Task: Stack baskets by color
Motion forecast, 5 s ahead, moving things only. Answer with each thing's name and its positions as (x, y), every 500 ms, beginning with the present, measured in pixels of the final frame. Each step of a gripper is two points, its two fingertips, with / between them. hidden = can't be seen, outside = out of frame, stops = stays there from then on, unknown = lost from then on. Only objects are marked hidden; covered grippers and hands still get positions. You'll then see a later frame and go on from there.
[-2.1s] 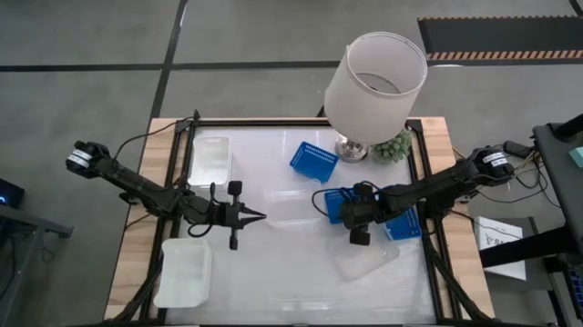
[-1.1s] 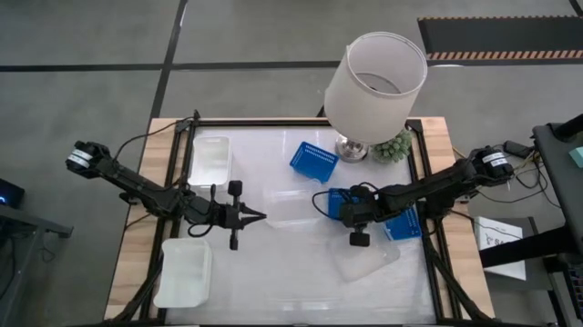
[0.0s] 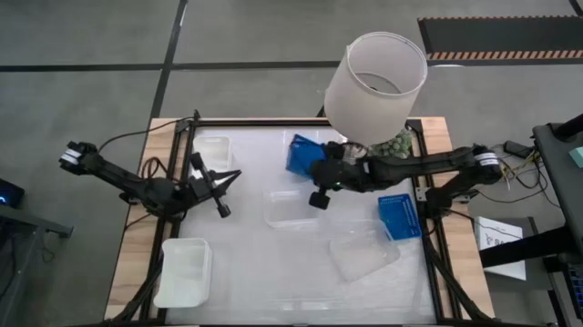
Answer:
robot's left gripper: (241, 171)/(241, 171) (240, 172)/(240, 172) (240, 172)/(240, 172) (240, 172)/(240, 172) (240, 172)/(240, 172) (240, 172)/(240, 172) (240, 172)/(240, 172) (240, 172)/(240, 172) (241, 173)/(241, 173) (243, 175)/(243, 175) (249, 180)/(249, 180)
robot's right gripper: (306, 171)/(306, 171) (302, 158)/(302, 158) (304, 160)/(304, 159) (303, 160)/(305, 157) (304, 160)/(306, 157) (287, 151)/(287, 151) (288, 154)/(288, 154) (287, 168)/(287, 168) (300, 206)/(300, 206) (310, 221)/(310, 221) (323, 220)/(323, 220)

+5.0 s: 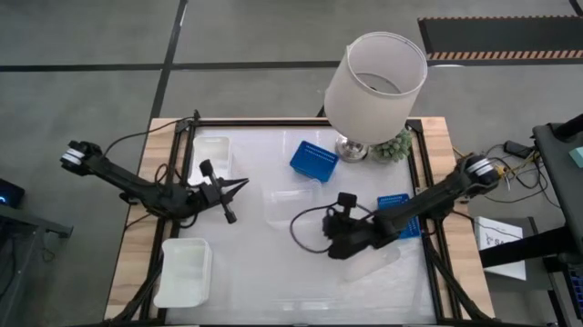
robot's left gripper: (248, 179)/(248, 179) (259, 193)/(259, 193) (259, 190)/(259, 190) (269, 194)/(269, 194) (267, 203)/(267, 203) (255, 194)/(255, 194) stops
robot's right gripper: (322, 220)/(322, 220) (334, 212)/(334, 212) (342, 203)/(342, 203) (342, 204)/(342, 204) (355, 194)/(355, 194) (382, 201)/(382, 200) (379, 206)/(385, 202) (376, 203)/(384, 200) (370, 206)/(378, 204) stops

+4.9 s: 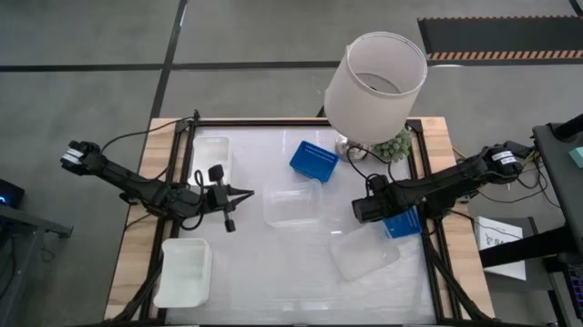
blue perforated basket: (400, 214) (400, 214) (400, 214) (389, 203) (377, 192) (339, 168) (322, 149) (317, 155) (313, 159) stops
robot's right gripper: (370, 204)/(377, 202) (373, 204)/(380, 202) (374, 205)/(377, 204) (372, 201)/(372, 201) (351, 189)/(351, 189) (322, 177)/(322, 177) (302, 159)/(302, 159) (296, 159)/(297, 157) (299, 157)/(301, 153) (312, 198)/(313, 194) (329, 244)/(326, 229)

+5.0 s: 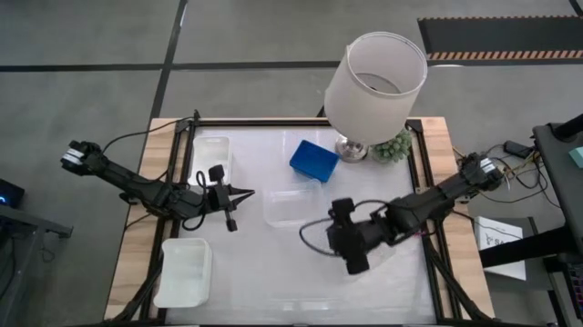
clear plastic container: (360, 251) (360, 251) (360, 251) (353, 247) (325, 219) (301, 193) (288, 185) (293, 190) (292, 196) stops
robot's left gripper: (254, 191)/(254, 191) (254, 191)/(254, 191) (254, 191)/(254, 191) (252, 186)/(252, 186) (235, 164)/(235, 164) (230, 162)/(230, 162) (229, 162)/(229, 162) (230, 162)/(230, 162) (231, 163)/(231, 163) (251, 204)/(251, 204) (251, 213)/(251, 213)
robot's right gripper: (330, 247)/(327, 232) (363, 283)/(359, 271) (367, 281)/(362, 273) (361, 274)/(361, 274) (335, 240)/(335, 239) (318, 215)/(318, 215) (293, 206)/(293, 206) (295, 208)/(295, 208) (296, 210)/(296, 203) (307, 223)/(307, 220) (332, 207)/(332, 207)

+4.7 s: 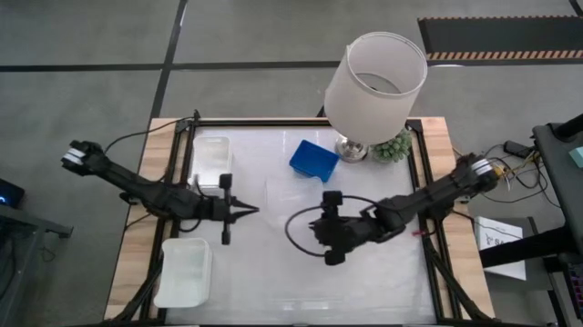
robot's left gripper: (259, 209)/(259, 209) (257, 212)/(257, 212) (274, 218)/(273, 224) (290, 203)/(288, 217) (287, 207)/(286, 216) (286, 213)/(286, 213) (289, 213)/(289, 213) (286, 215)/(286, 217) (281, 212)/(280, 222) (254, 191)/(256, 201) (242, 178)/(246, 186)
robot's right gripper: (309, 226)/(309, 224) (334, 197)/(334, 197) (335, 187)/(335, 187) (340, 190)/(340, 190) (341, 191)/(341, 191) (341, 191)/(341, 191) (341, 191)/(341, 191) (341, 191)/(341, 191) (341, 192)/(341, 192) (336, 192)/(336, 192) (333, 189)/(333, 189)

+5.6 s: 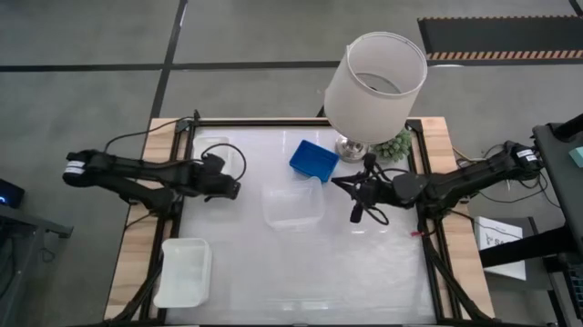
white plastic basket: (210, 162) (210, 162) (210, 162) (209, 163) (225, 148) (243, 157) (211, 242) (182, 260) (189, 261) stops
robot's left gripper: (220, 175)/(226, 178) (218, 177)/(227, 181) (224, 177)/(234, 183) (228, 179)/(231, 181) (237, 173)/(237, 173) (249, 188)/(249, 188) (218, 268)/(218, 268) (176, 299)/(176, 299) (177, 299)/(180, 302) (177, 298)/(183, 303) (198, 276)/(204, 281)

